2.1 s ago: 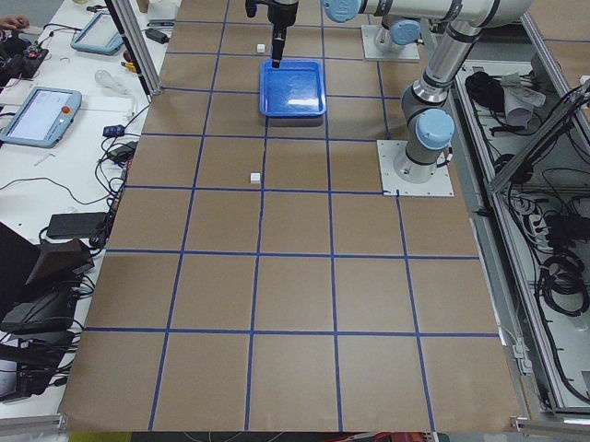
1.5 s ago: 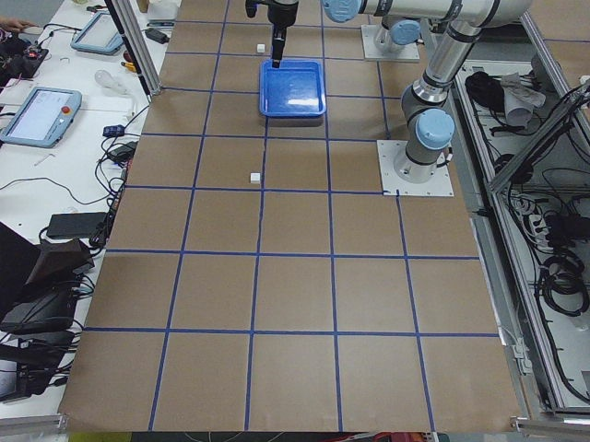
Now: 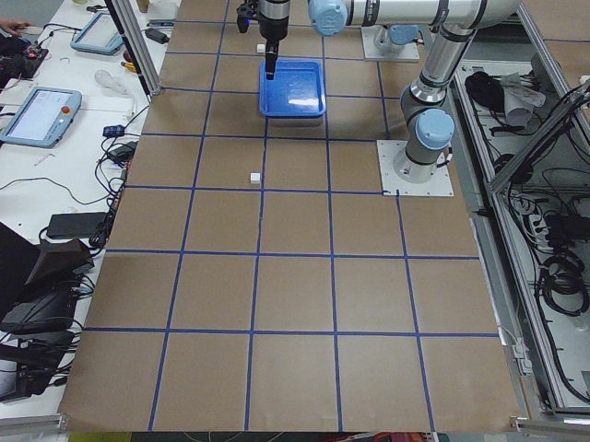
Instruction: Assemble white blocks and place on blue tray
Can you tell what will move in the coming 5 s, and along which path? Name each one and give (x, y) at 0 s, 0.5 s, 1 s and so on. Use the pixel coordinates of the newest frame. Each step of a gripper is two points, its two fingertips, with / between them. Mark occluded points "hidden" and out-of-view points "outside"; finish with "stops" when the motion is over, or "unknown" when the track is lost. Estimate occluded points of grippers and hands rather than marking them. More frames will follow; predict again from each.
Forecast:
white block: (255, 178) (255, 178) (255, 178) (255, 178) (255, 178) (255, 178) (256, 172) (260, 151) (263, 130) (271, 114) (285, 104)
robot's left gripper: (271, 80)/(273, 61) (259, 119)/(261, 99) (252, 158)/(254, 138) (254, 176)/(255, 156) (256, 182)/(258, 162) (258, 184)/(259, 166) (258, 181)/(259, 173) (258, 178)/(259, 170) (262, 143)/(261, 136) (277, 110)/(276, 104) (295, 96)/(294, 90)
robot's right gripper: (261, 24)/(251, 15) (267, 19)/(252, 14) (275, 16)/(257, 15) (280, 27)/(262, 26) (280, 39)/(263, 39) (273, 44)/(256, 43) (273, 48)/(256, 47) (272, 49)/(257, 49) (265, 50)/(258, 49) (263, 45)/(256, 44) (278, 43)/(270, 43)

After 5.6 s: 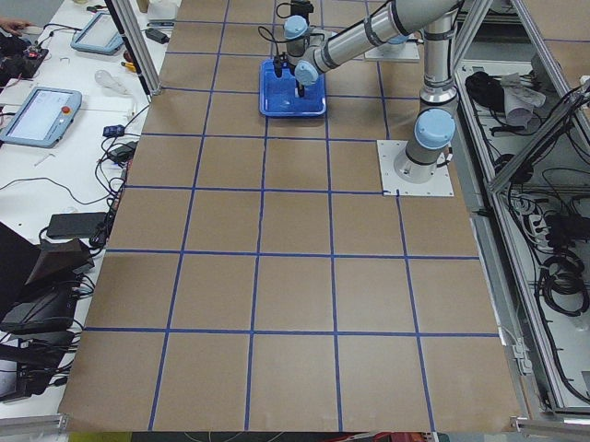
robot's left gripper: (302, 97)/(301, 91) (301, 100)/(299, 85) (293, 106)/(291, 89) (296, 102)/(295, 98) (299, 101)/(299, 101) stops
robot's right gripper: (303, 53)/(295, 53) (301, 64)/(293, 64) (298, 72)/(290, 71) (299, 83)/(291, 82) (302, 87)/(294, 86) (303, 88)/(295, 88) (303, 89)/(295, 88) (306, 88)/(292, 87) (300, 77)/(279, 74) (289, 58)/(269, 54) (276, 18)/(256, 12)

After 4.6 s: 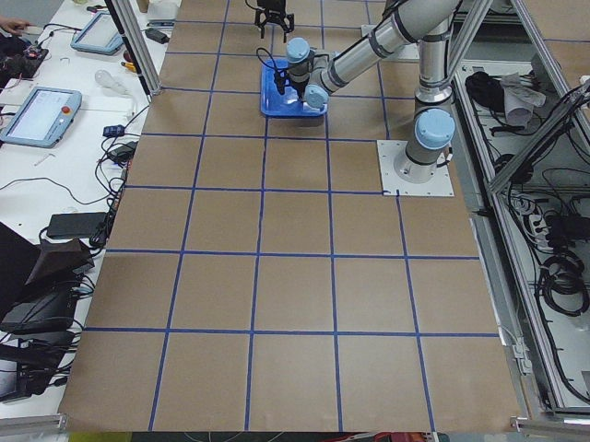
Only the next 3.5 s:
robot's left gripper: (302, 100)/(302, 100) (303, 100)/(303, 100) (301, 98)/(301, 98) (294, 94)/(294, 94) (278, 95)/(278, 93) (271, 80)/(271, 78) (274, 69)/(274, 61) (275, 75)/(275, 56)
robot's right gripper: (285, 47)/(265, 43) (275, 6)/outside outside outside outside outside outside outside

